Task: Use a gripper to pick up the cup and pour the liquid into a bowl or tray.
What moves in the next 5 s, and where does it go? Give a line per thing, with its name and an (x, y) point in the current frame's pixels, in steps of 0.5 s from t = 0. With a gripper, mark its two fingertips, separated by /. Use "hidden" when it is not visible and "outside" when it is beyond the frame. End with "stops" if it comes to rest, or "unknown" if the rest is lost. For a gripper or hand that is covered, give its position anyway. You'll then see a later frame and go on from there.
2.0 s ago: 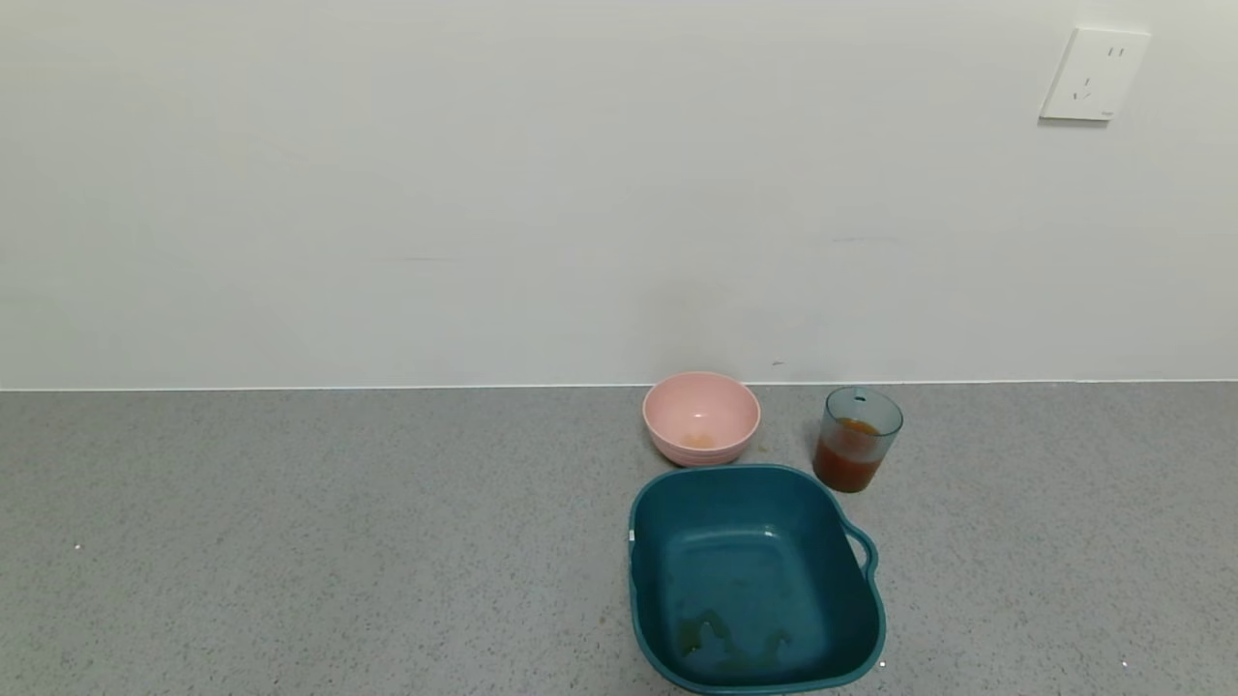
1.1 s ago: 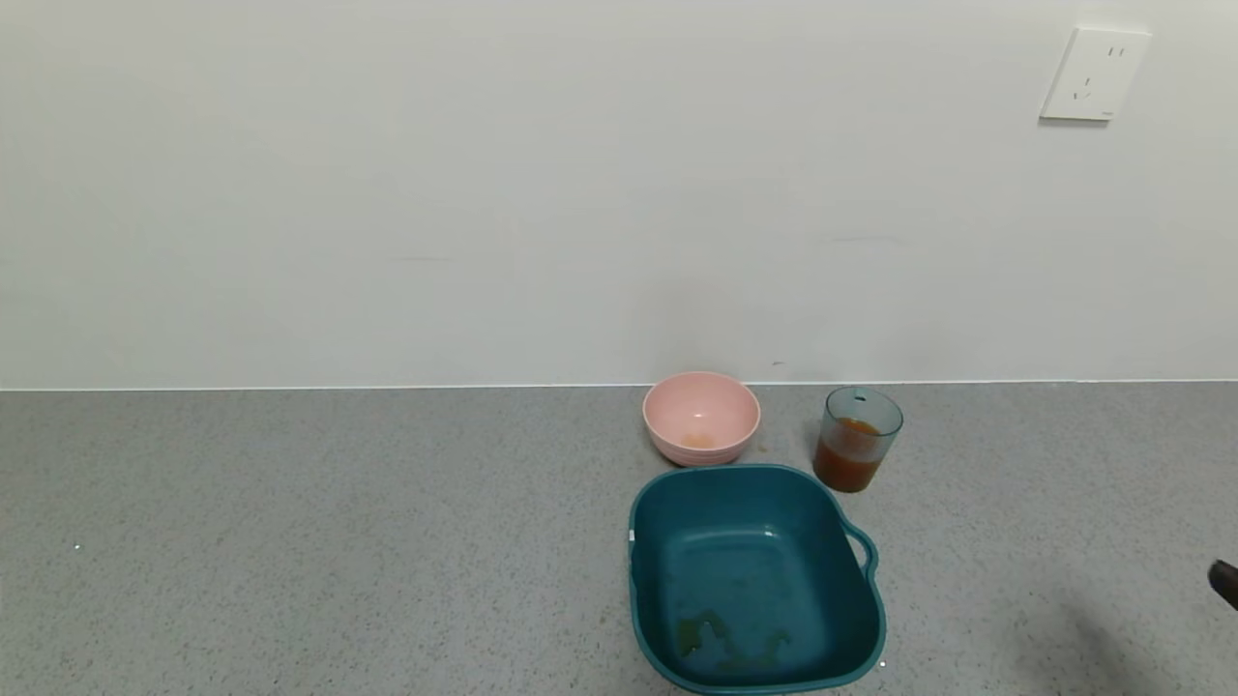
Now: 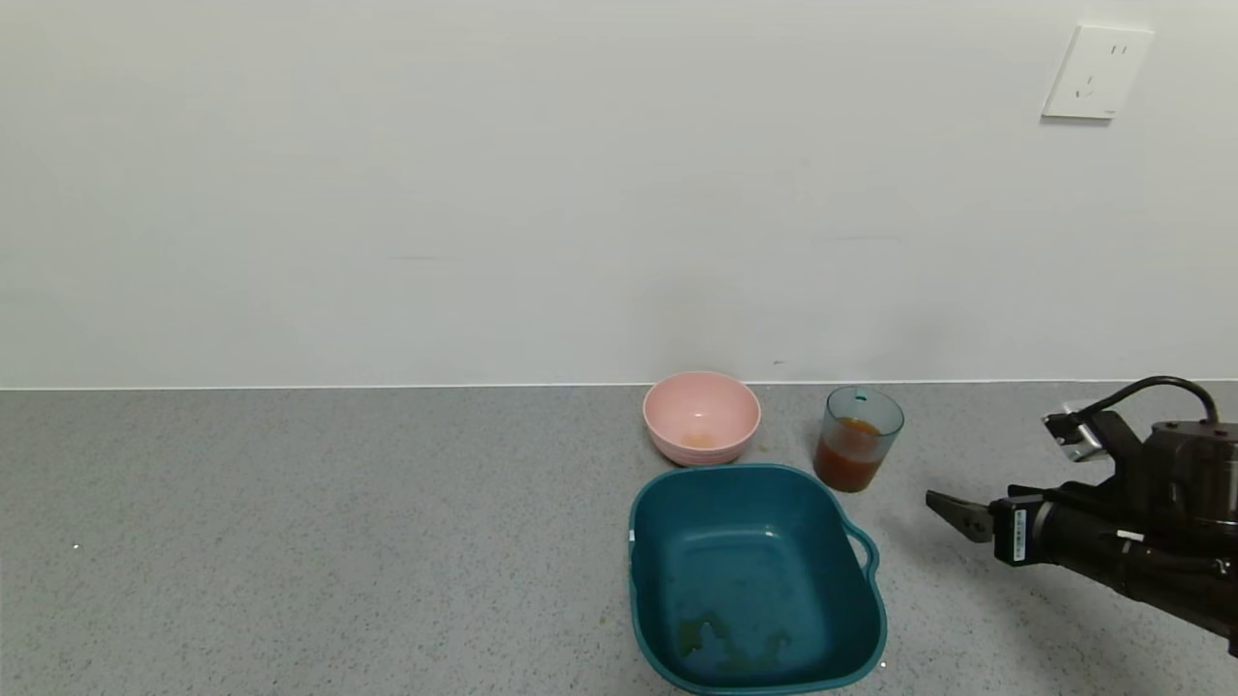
robot's right gripper: (933, 499)/(1011, 491) (889, 490)/(960, 480) (865, 483)/(932, 470) (849, 481)/(914, 466) (838, 468)/(902, 453) (827, 455)/(890, 441) (823, 447)/(885, 434) (822, 440)/(885, 427) stops

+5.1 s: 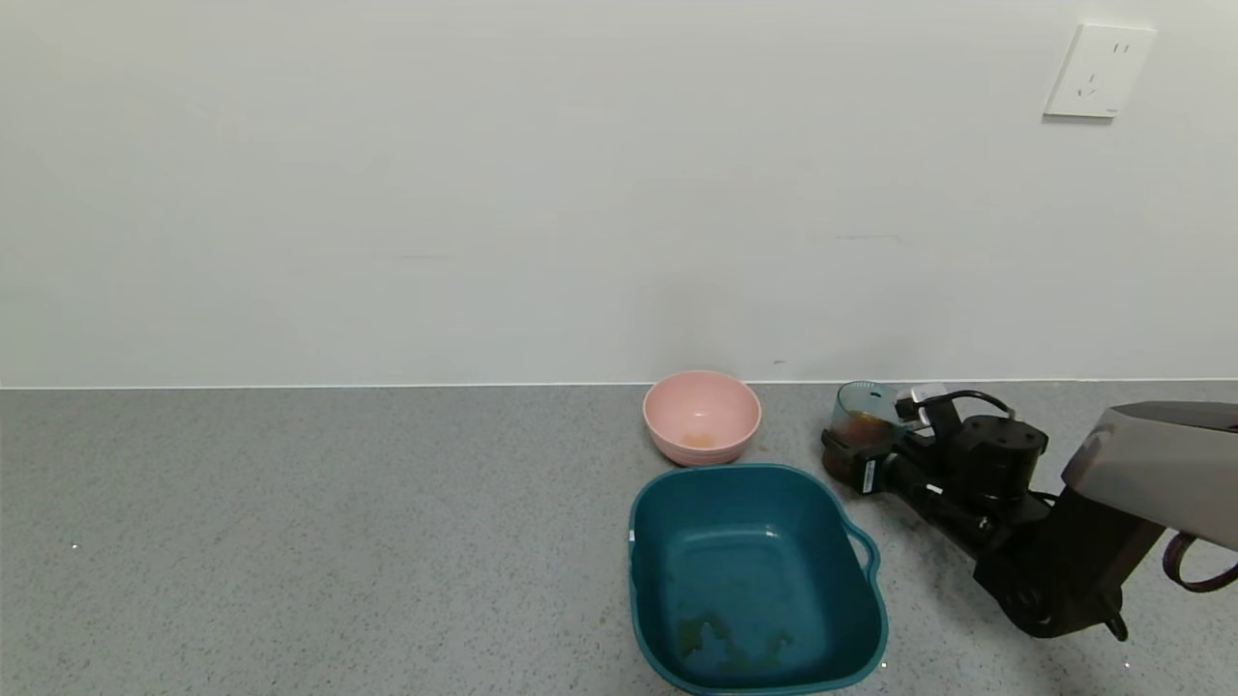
translucent blue cup: (865, 433) (872, 424) (886, 398) (889, 372) (873, 355) (858, 338) (839, 333) (817, 334) (793, 334) (777, 338) (771, 338)
robot's right gripper: (830, 435)/(880, 425) (839, 425)/(889, 415) (850, 400)/(901, 391) (854, 369)/(908, 359) (844, 345)/(900, 334) (823, 338)/(879, 322) (803, 335)/(857, 313) (787, 345)/(839, 316) (767, 348)/(816, 314) (754, 350)/(801, 316) (747, 351)/(792, 314)

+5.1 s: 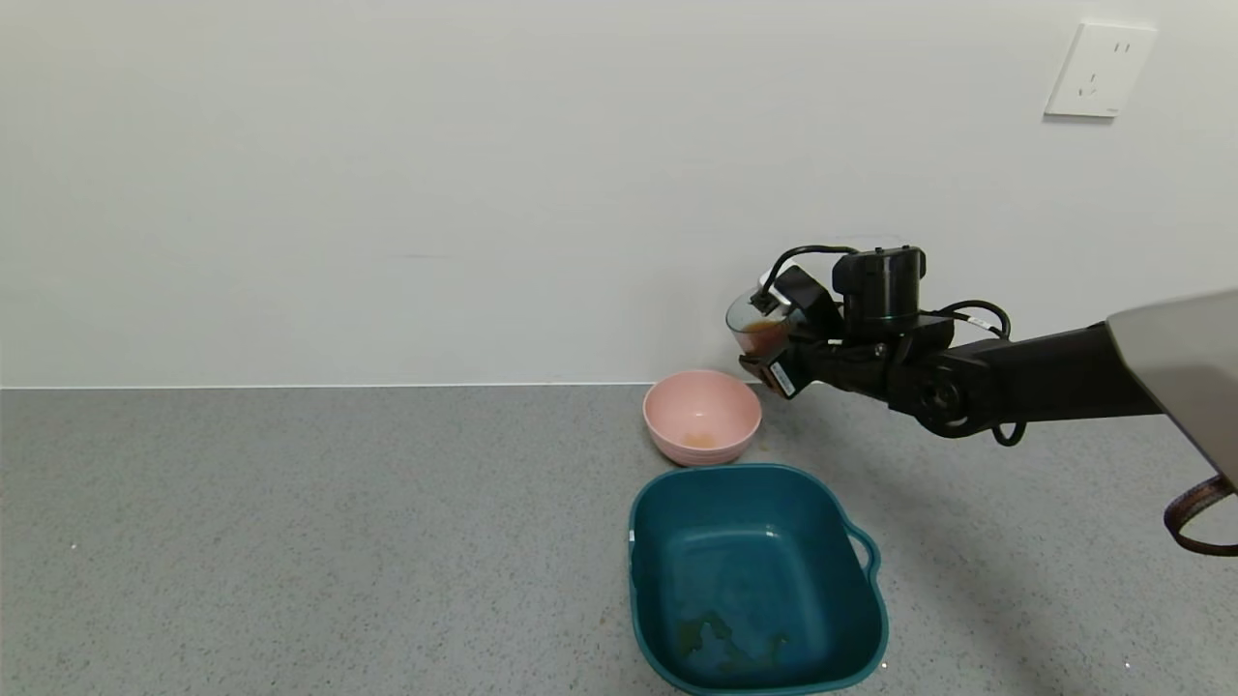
robot's right gripper: (747, 354)/(792, 318) (747, 359)/(788, 320) (750, 362)/(791, 322) (754, 366)/(792, 323) (751, 370)/(786, 325) (752, 376)/(782, 328) (758, 372)/(781, 320) (764, 372)/(783, 318) (770, 373)/(784, 317) (776, 363)/(784, 306) (776, 352)/(778, 294)

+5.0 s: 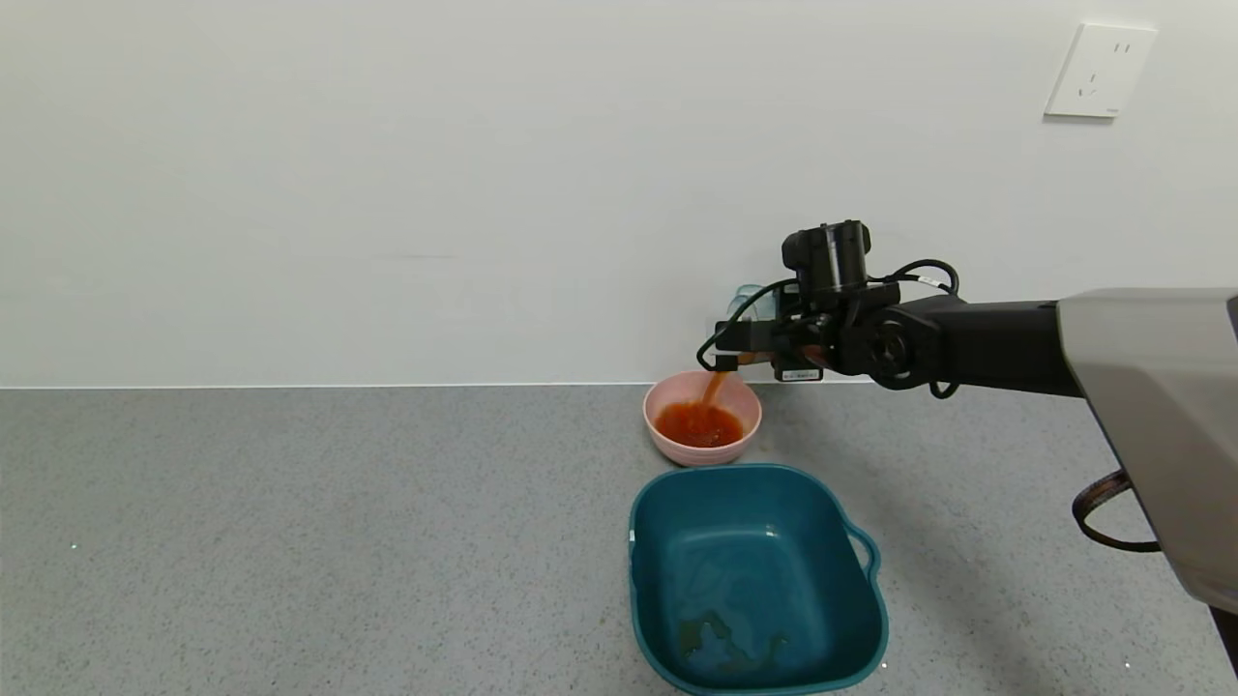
translucent blue cup: (776, 327) (773, 323) (768, 314) (762, 304) (762, 313) (781, 336) (809, 348) (840, 351) (869, 355) (894, 336) (917, 349)
robot's right gripper: (776, 352)/(778, 294) (779, 347)/(774, 290) (774, 328)/(760, 273) (773, 323)/(754, 269) (771, 330)/(755, 276) (779, 382)/(779, 320) (803, 380)/(817, 316) (809, 375)/(850, 329) (836, 375)/(890, 350) (859, 342)/(918, 326) (885, 339)/(947, 336)

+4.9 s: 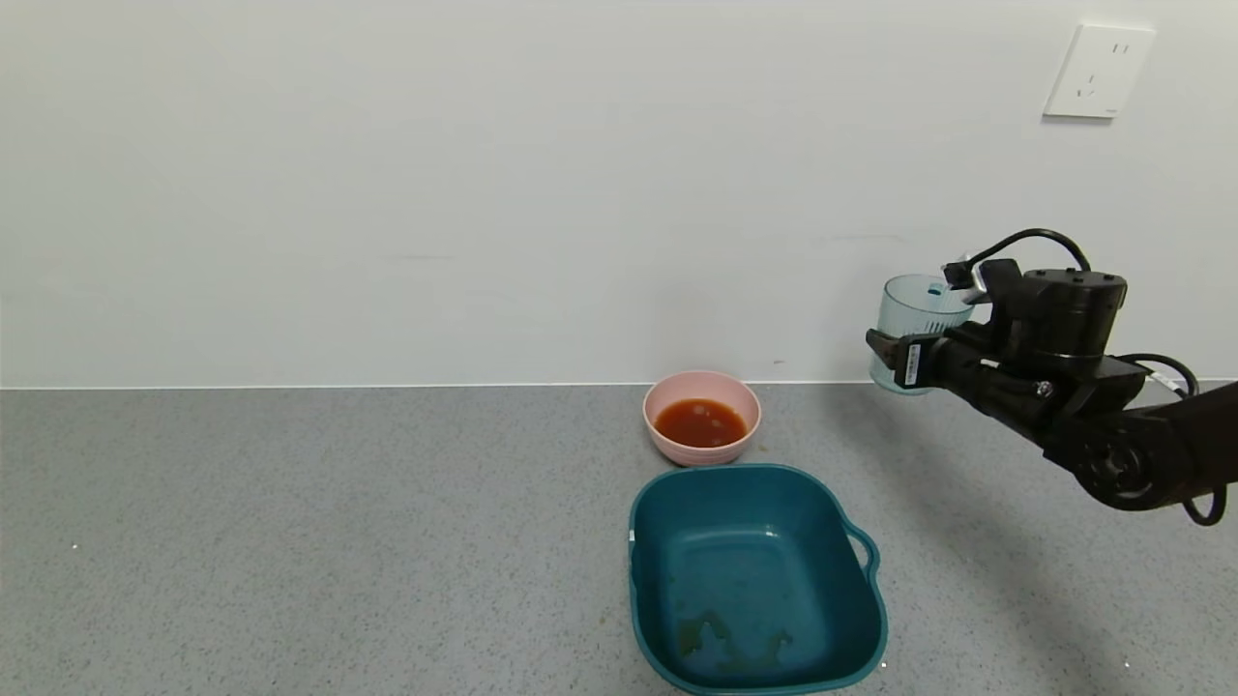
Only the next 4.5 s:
translucent blue cup: (917, 334) (919, 386) (919, 412) (916, 425) stops
robot's right gripper: (879, 334)/(940, 329) (886, 382)/(945, 383) (886, 406)/(944, 409) (882, 417)/(944, 420) (878, 419)/(947, 422) (888, 431)/(961, 432) (937, 442)/(1023, 442) (1149, 461)/outside outside outside

